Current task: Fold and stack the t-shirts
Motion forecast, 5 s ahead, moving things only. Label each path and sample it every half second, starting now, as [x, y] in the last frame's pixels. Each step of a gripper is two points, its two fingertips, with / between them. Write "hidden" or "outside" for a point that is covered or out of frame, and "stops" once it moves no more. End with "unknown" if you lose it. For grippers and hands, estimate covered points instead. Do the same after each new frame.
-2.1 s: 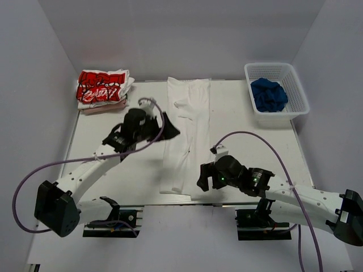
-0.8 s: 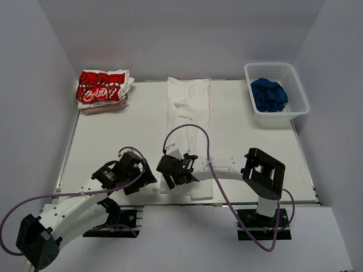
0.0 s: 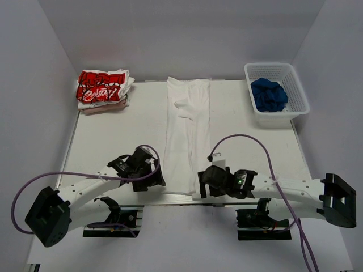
white t-shirt: [187, 139] [187, 139] [188, 138] [188, 124] [188, 117] [189, 114] [189, 113] [189, 113] [189, 114] [187, 129] [186, 124]
robot's left gripper: [148, 189]/[165, 185] [160, 192]/[168, 191] [167, 189]/[167, 189] [173, 153]/[173, 153] [172, 122]/[172, 122] [165, 112]/[181, 110] [155, 131]/[172, 128] [157, 145]/[170, 142] [167, 143]/[167, 143] [166, 159]/[166, 159] [169, 122]/[169, 122]
robot's right gripper: [200, 191]/[218, 188] [203, 193]/[212, 192] [206, 193]/[206, 193] [205, 160]/[205, 160] [205, 126]/[205, 126] [196, 116]/[211, 118] [193, 130]/[208, 129] [201, 149]/[216, 150] [206, 148]/[208, 148] [210, 159]/[210, 159] [207, 124]/[207, 124]

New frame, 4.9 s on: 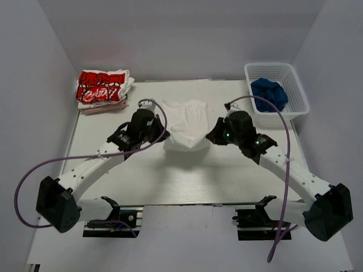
white t-shirt: [186, 125] [185, 118] [187, 118] [187, 118] [186, 118] [182, 118] [181, 118] [181, 119] [176, 116] [145, 99] [127, 84]
robot's left gripper: [169, 134]/[169, 134] [164, 97]/[164, 97] [159, 105]/[171, 100] [166, 104]/[180, 99] [172, 127]/[185, 122] [163, 125]/[178, 121] [155, 111]/[171, 108] [161, 114]/[168, 114] [160, 108]/[160, 108] [138, 79]/[138, 79] [112, 61]/[112, 61]
robot's right gripper: [207, 136]/[207, 136] [206, 101]/[206, 101] [200, 99]/[208, 102] [199, 107]/[212, 110] [194, 126]/[205, 131] [195, 125]/[207, 129] [203, 122]/[217, 124] [206, 125]/[220, 127] [208, 128]/[222, 129] stops

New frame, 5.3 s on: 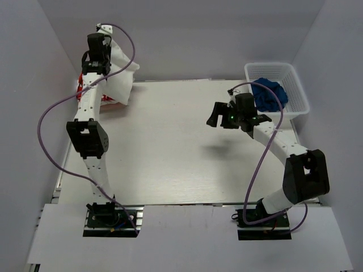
white t-shirt: [117, 75] [113, 80] [110, 86] [105, 84] [103, 87] stops
robot's left gripper: [99, 57]/[99, 57] [93, 64]/[93, 64] [90, 82]/[90, 82] [82, 75]/[82, 75] [71, 74]/[86, 69] [88, 86]/[105, 83] [94, 82]/[112, 82] [89, 34]/[108, 39] [85, 45]/[87, 45] [81, 57]/[96, 56] [75, 82]/[92, 77]
robot's right gripper: [207, 122]/[222, 124] [204, 119]/[219, 120] [200, 117]/[214, 118] [196, 119]/[211, 120] [197, 120]/[211, 121] [194, 122]/[209, 122] [193, 125]/[208, 124] [194, 129]/[209, 128] [194, 127]/[209, 126] [194, 127]/[209, 126] [195, 135]/[210, 134]

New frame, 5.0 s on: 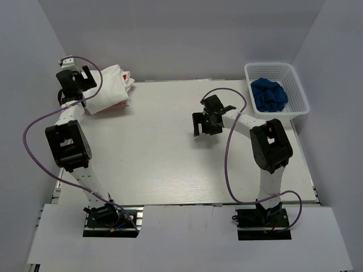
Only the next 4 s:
robot's left gripper: [75, 82]/[92, 77] [74, 84]/[89, 79] [74, 82]/[88, 77] [83, 79]/[84, 78] [89, 72]/[90, 72] [89, 67]/[90, 67] [87, 75]/[100, 71] [81, 83]/[96, 78] [100, 104]/[116, 97]
robot's right gripper: [195, 135]/[210, 134] [194, 133]/[209, 131] [194, 133]/[209, 131] [193, 134]/[208, 132] [192, 132]/[206, 131] [190, 129]/[204, 128] [189, 128]/[203, 126] [192, 133]/[207, 131] [203, 133]/[219, 133]

